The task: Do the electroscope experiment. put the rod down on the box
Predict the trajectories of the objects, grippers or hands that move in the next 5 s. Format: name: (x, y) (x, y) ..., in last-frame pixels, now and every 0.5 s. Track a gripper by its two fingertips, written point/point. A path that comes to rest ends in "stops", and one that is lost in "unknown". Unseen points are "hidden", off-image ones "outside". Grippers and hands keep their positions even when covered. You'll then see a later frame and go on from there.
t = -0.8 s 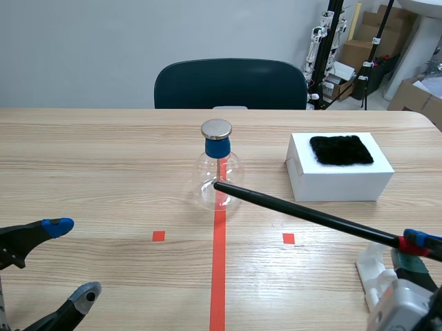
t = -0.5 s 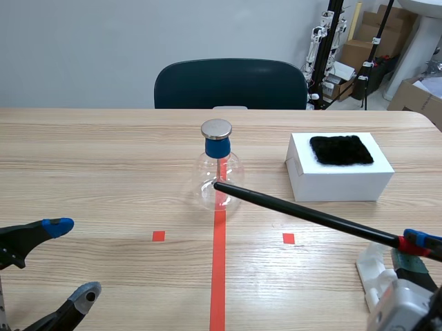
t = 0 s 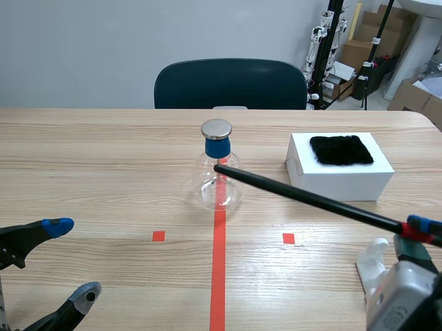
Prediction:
black rod with red band: (331, 205) (314, 194) (297, 194) (292, 223) (281, 244) (280, 251) (278, 258) (271, 271) (269, 267) (271, 245) (273, 233)
robot's right gripper: (415, 231)/(424, 221) (395, 213)/(401, 201) (359, 210)/(359, 198) (348, 240)/(346, 229) (333, 263)/(332, 253) (324, 271)/(323, 261) (321, 270)/(320, 261) (310, 287)/(308, 278) (316, 281)/(314, 273) (314, 308)/(307, 252) (315, 315)/(307, 246)

